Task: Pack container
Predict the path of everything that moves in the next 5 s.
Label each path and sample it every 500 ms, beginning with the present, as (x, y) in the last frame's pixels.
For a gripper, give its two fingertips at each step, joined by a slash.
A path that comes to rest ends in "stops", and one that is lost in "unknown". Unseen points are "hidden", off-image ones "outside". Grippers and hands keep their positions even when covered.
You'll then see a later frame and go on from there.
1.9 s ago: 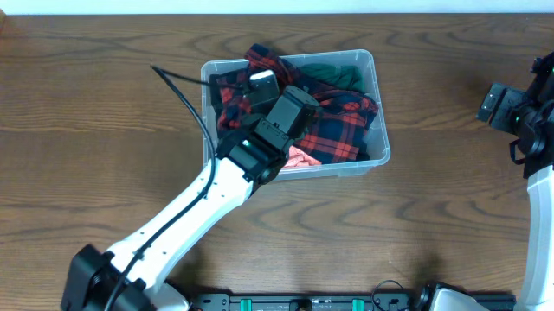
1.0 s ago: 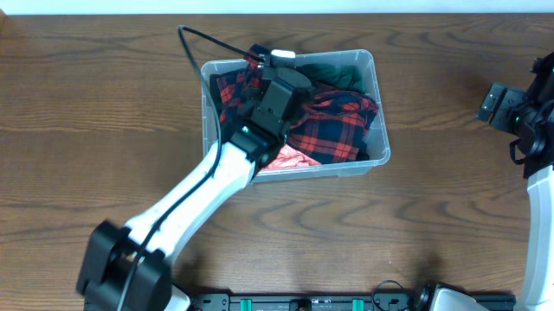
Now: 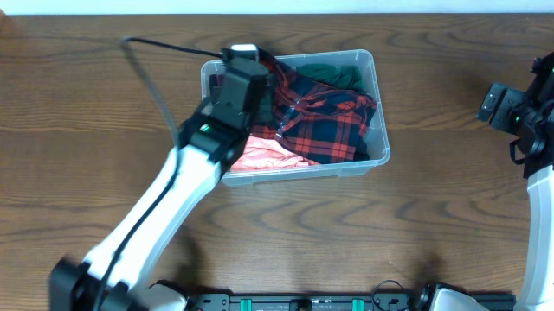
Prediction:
robot's left gripper: (247, 84)/(248, 84) (250, 127)/(251, 127) (253, 125)/(254, 125) (261, 44)/(262, 44) (278, 56)/(279, 56) (267, 87)/(268, 87) (269, 85)/(270, 86) (255, 40)/(256, 40) (248, 68)/(249, 68) (246, 73)/(247, 73) (238, 48)/(239, 48)

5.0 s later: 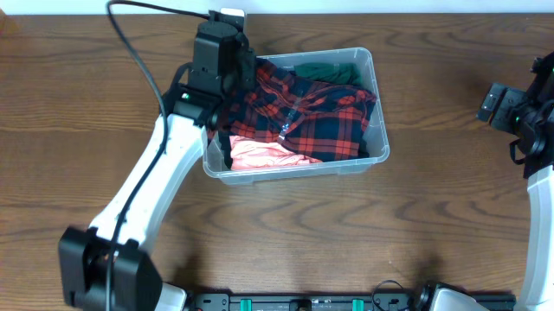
robot's left gripper: (238, 48)/(239, 48) (309, 78)/(310, 79) (336, 111)/(337, 112) (333, 86)/(334, 86) (250, 93)/(251, 93) (245, 106)/(246, 106) (247, 65)/(248, 65) (260, 83)/(260, 83) (224, 42)/(230, 41) (146, 47)/(147, 46) (247, 51)/(247, 51)

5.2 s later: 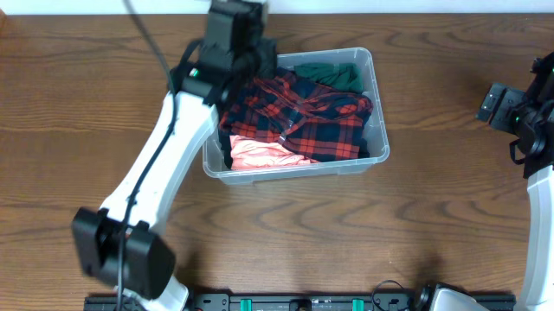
robot's left gripper: (267, 43)/(268, 43) (262, 57)/(263, 57) (251, 72)/(252, 72) (248, 67)/(249, 67) (228, 50)/(229, 50) (237, 57)/(238, 57) (243, 70)/(243, 70) (228, 43)/(229, 43) (178, 93)/(181, 92) (172, 142)/(173, 142) (205, 189)/(206, 189)

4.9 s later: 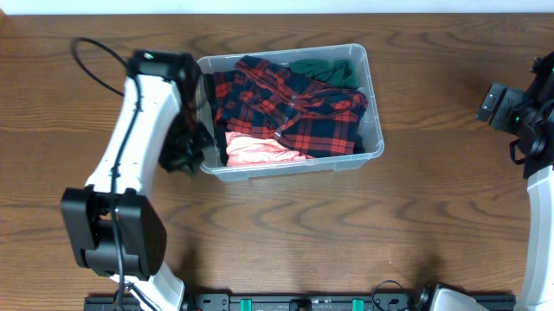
robot's left gripper: (194, 177)/(194, 176) (220, 181)/(220, 181) (205, 176)/(206, 176) (123, 135)/(168, 111) stops
robot's right gripper: (496, 96)/(548, 112) (496, 96)/(548, 113) (496, 96)/(548, 113) (496, 96)/(548, 113) (496, 96)/(548, 113) (496, 96)/(548, 112) (465, 93)/(523, 103) (427, 153)/(480, 158) (416, 163)/(467, 165) (407, 172)/(458, 172) (407, 173)/(458, 171)

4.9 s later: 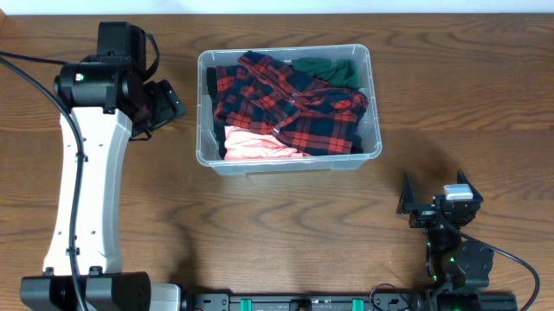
robot's left gripper: (122, 135)/(167, 111) (122, 135)/(167, 111) (122, 135)/(167, 111) (126, 158)/(170, 135) (144, 188)/(180, 165) (146, 198)/(179, 175) (146, 199)/(179, 178) (140, 188)/(176, 171) (140, 179)/(185, 172) stops

